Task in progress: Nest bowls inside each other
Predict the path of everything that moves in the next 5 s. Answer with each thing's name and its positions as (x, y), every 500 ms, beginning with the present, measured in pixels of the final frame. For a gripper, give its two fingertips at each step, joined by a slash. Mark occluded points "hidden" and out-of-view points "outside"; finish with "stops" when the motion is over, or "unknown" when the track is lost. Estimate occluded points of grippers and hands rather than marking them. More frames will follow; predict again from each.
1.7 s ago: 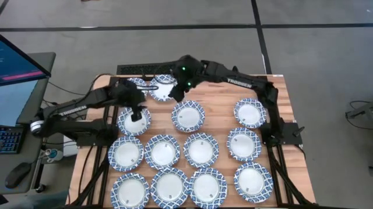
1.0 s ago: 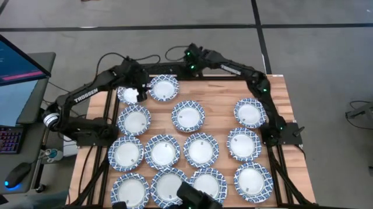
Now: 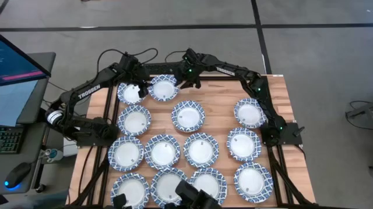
blue patterned paper bowl: (164, 88) (164, 88) (164, 88) (164, 88) (164, 88) (164, 88) (166, 89) (175, 95) (184, 109) (189, 115) (189, 117)
robot's left gripper: (152, 79)/(153, 84) (154, 81)/(155, 86) (157, 83)/(158, 88) (160, 95)/(160, 99) (162, 98)/(162, 104) (164, 99)/(164, 104) (167, 99)/(167, 99) (170, 102)/(170, 102) (179, 124)/(179, 124) (184, 127)/(184, 127) (186, 127)/(185, 130)
robot's right gripper: (174, 86)/(179, 89) (194, 75)/(197, 74) (170, 60)/(172, 59) (174, 43)/(174, 44) (203, 17)/(204, 18) (207, 20)/(207, 20) (207, 23)/(208, 24) (215, 31)/(218, 31) (222, 40)/(227, 40) (213, 50)/(217, 49) (213, 49)/(218, 48)

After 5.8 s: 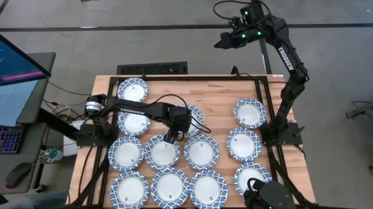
blue patterned paper bowl: (132, 91) (132, 91) (132, 91) (132, 91) (132, 91) (132, 91) (132, 91) (161, 91) (180, 108) (186, 117) (185, 120)
robot's left gripper: (182, 125)/(179, 132) (163, 87)/(166, 93) (138, 92)/(143, 95) (142, 92)/(147, 95) (144, 95)/(149, 98) (144, 95)/(146, 97) (144, 97)/(144, 97) (162, 95)/(162, 95) (175, 120)/(175, 120) (180, 129)/(180, 129) (178, 128)/(178, 128)
robot's right gripper: (214, 47)/(219, 46) (216, 46)/(221, 46) (216, 43)/(220, 43) (216, 43)/(220, 43) (216, 43)/(220, 42) (215, 43)/(220, 42) (215, 43)/(220, 42) (219, 39)/(224, 39) (216, 46)/(221, 46) (210, 52)/(215, 52) (209, 52)/(214, 52)

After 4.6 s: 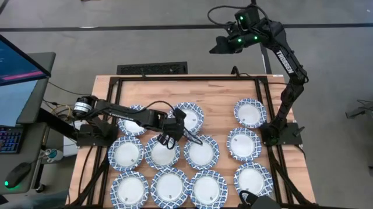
blue patterned paper bowl: (134, 121) (134, 121) (134, 121) (134, 121) (134, 121) (134, 121) (134, 121) (134, 121) (134, 121) (134, 119) (140, 113)
robot's left gripper: (179, 127)/(179, 127) (178, 128)/(178, 128) (179, 126)/(179, 127) (173, 121)/(171, 126) (172, 123)/(170, 129) (157, 105)/(161, 109) (142, 118)/(148, 119) (146, 122)/(152, 123) (143, 127)/(148, 129) (140, 129)/(145, 132) (142, 127)/(142, 127)

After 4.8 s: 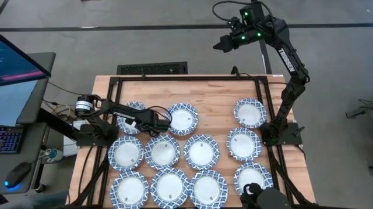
blue patterned paper bowl: (133, 118) (149, 106) (167, 112) (184, 117) (184, 118) stops
blue patterned paper bowl: (162, 152) (162, 152) (162, 152) (162, 152) (162, 152) (162, 152) (162, 152) (162, 152) (162, 152) (162, 152) (164, 144)
robot's left gripper: (142, 127)/(142, 127) (153, 117)/(153, 117) (166, 119)/(166, 119) (174, 125)/(174, 125) (177, 127)/(176, 129) (179, 125)/(179, 130) (176, 126)/(175, 132) (163, 130)/(165, 136) (154, 137)/(157, 142) (154, 139)/(156, 144) (154, 138)/(154, 139)

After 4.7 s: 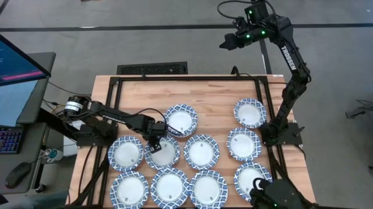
blue patterned paper bowl: (162, 152) (165, 139) (173, 124) (182, 113) (181, 115) stops
robot's left gripper: (154, 138)/(155, 142) (153, 134)/(153, 134) (167, 111)/(167, 111) (171, 110)/(171, 110) (170, 109)/(171, 109) (166, 104)/(170, 108) (146, 110)/(148, 117) (130, 124)/(133, 130) (132, 126)/(134, 132) (140, 129)/(145, 134) (149, 140)/(155, 140)
robot's right gripper: (219, 47)/(224, 46) (219, 47)/(224, 45) (219, 46)/(224, 45) (219, 48)/(224, 47) (219, 47)/(224, 46) (219, 48)/(224, 46) (220, 49)/(225, 47) (216, 50)/(221, 48) (209, 59)/(214, 55) (209, 60)/(213, 56) (214, 54)/(218, 50)

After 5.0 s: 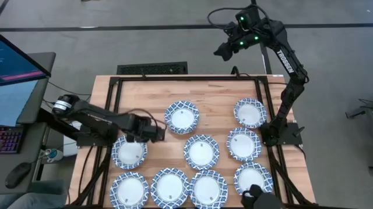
blue patterned paper bowl: (129, 152) (129, 152) (129, 153) (131, 154) (131, 154) (131, 154) (126, 150) (136, 141) (158, 126) (181, 111) (184, 111)
robot's left gripper: (149, 140)/(155, 140) (141, 153)/(148, 154) (143, 156)/(149, 158) (143, 156)/(150, 158) (145, 153)/(151, 156) (145, 153)/(150, 157) (139, 153)/(141, 154) (144, 152)/(144, 152) (165, 132)/(165, 132) (180, 120)/(180, 120) (182, 124)/(182, 124)

